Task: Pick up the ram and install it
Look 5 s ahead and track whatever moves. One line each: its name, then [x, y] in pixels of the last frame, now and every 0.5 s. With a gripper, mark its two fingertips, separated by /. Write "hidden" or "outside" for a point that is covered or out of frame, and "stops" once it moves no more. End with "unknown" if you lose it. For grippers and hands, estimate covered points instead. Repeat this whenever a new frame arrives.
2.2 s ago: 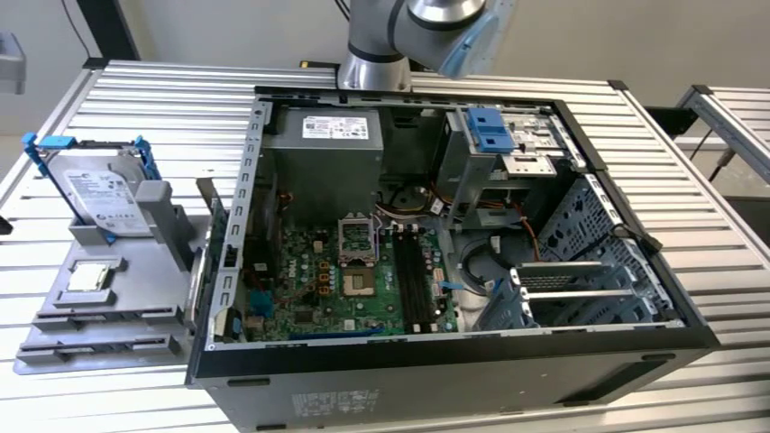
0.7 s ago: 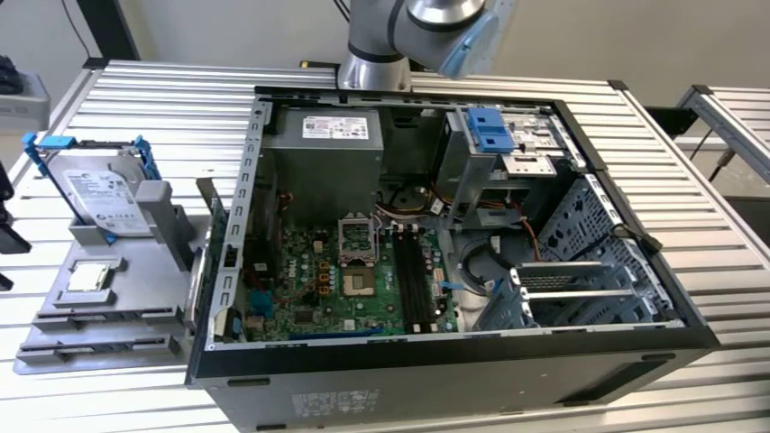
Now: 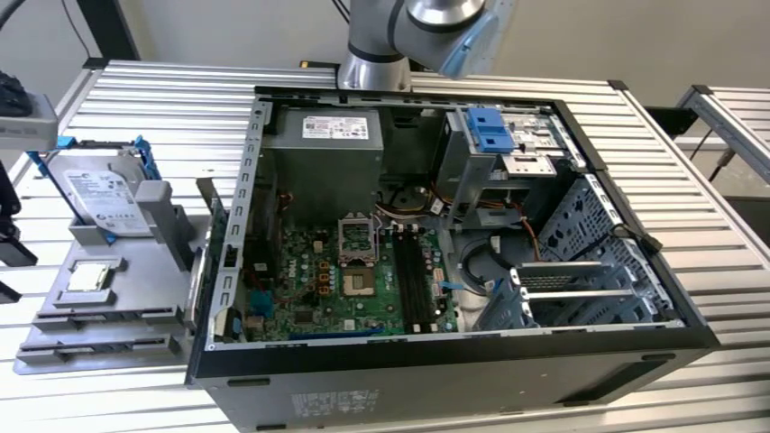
black robot gripper: [35, 261]/[18, 298] [38, 272]/[21, 310] [42, 281]/[25, 320] [47, 287]/[31, 325] [52, 292]/[37, 330] [57, 297]/[43, 334] [63, 301]/[49, 337] [68, 306]/[54, 342] [73, 312]/[60, 347] [78, 318]/[65, 353] [83, 324]/[70, 359]

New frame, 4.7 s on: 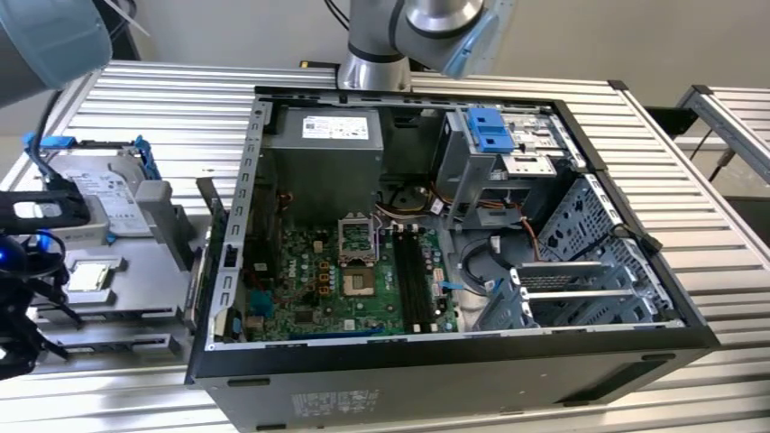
black robot gripper: [81, 321]/[67, 356] [84, 325]/[72, 360] [89, 329]/[77, 364] [94, 333]/[83, 367] [95, 333]/[85, 365] [97, 333]/[87, 363] [99, 333]/[90, 361] [99, 336]/[92, 356] [96, 342]/[94, 349] stops

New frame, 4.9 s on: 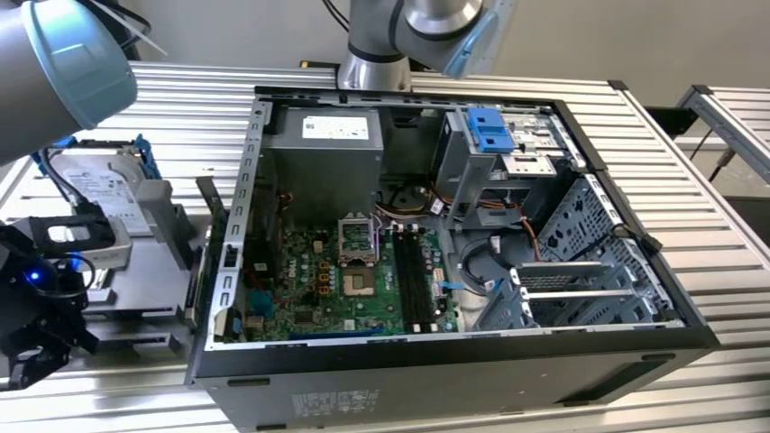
RAM stick: [95, 345] [85, 340] [72, 329] [61, 320] [50, 310] [36, 297] [23, 283] [9, 270] [0, 254] [0, 237] [0, 233]
black robot gripper: [96, 342]/[94, 349] [89, 335]/[86, 342] [77, 325]/[74, 333] [66, 315]/[62, 323] [53, 304]/[50, 312] [38, 290]/[35, 298] [23, 276]/[19, 284] [8, 261]/[4, 270] outside outside outside

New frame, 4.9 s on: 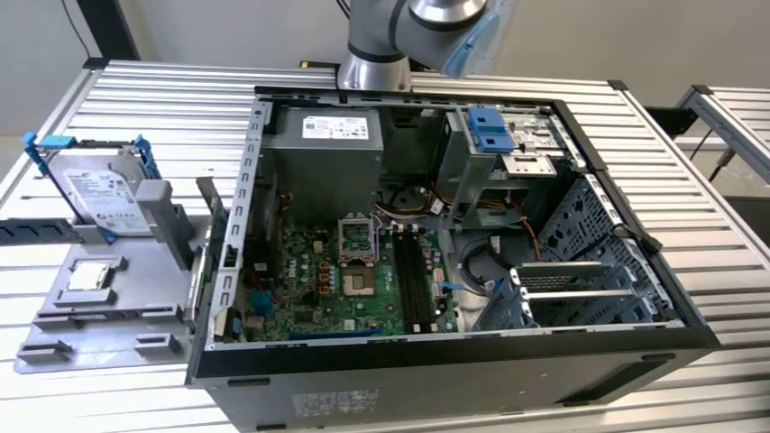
RAM stick: [0, 233] [0, 232] [28, 232] [59, 232] [92, 231] [117, 231] [136, 230] [143, 230] [143, 230] [143, 230] [165, 229]
black robot gripper: outside outside outside [52, 225]/[47, 233] [87, 224]/[83, 233] [113, 224]/[108, 233] [131, 223]/[126, 232] [138, 223]/[134, 232] [138, 223]/[134, 232] [138, 223]/[134, 232] [160, 222]/[155, 231]

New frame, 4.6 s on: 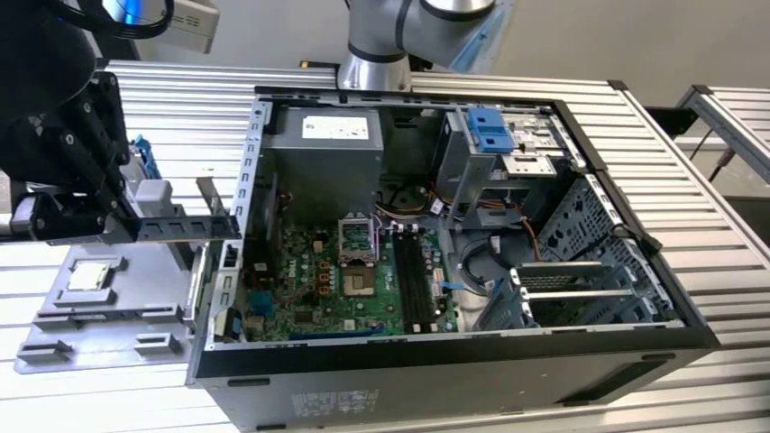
RAM stick: [143, 230] [171, 229] [199, 228] [227, 227] [255, 227] [282, 226] [308, 225] [331, 224] [362, 223] [392, 222] [417, 221]
black robot gripper: [138, 223]/[134, 232] [166, 221]/[161, 231] [193, 220]/[188, 230] [221, 219]/[216, 229] [249, 218]/[244, 228] [276, 217]/[272, 227] [303, 217]/[299, 226] [328, 216]/[326, 226] [361, 215]/[361, 225] [393, 214]/[395, 225] [418, 213]/[422, 224]

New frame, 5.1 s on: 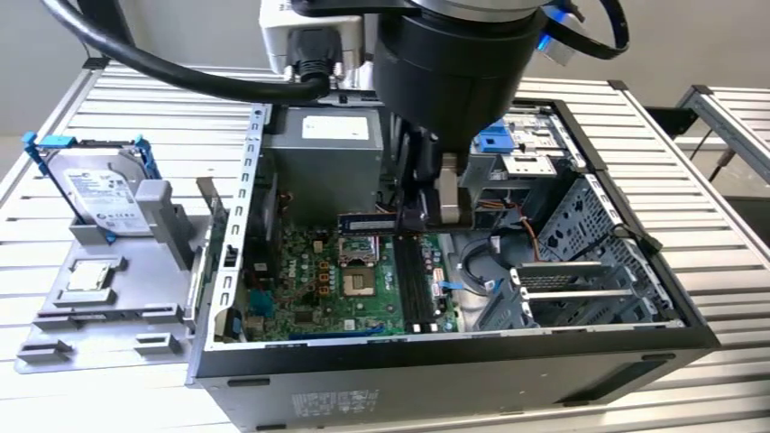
RAM stick: [422, 221] [442, 221] [462, 221] [482, 220] [481, 209] [476, 194] [470, 180] [464, 165] [460, 154] [458, 149] [456, 143]
black robot gripper: [424, 213]/[427, 224] [443, 213]/[447, 223] [463, 212]/[468, 223] [482, 212]/[488, 223] [481, 200]/[487, 210] [475, 185]/[480, 193] [469, 170]/[474, 177] [463, 155]/[467, 161] [459, 143]/[462, 149] [457, 138]/[460, 144] [454, 132]/[458, 138]

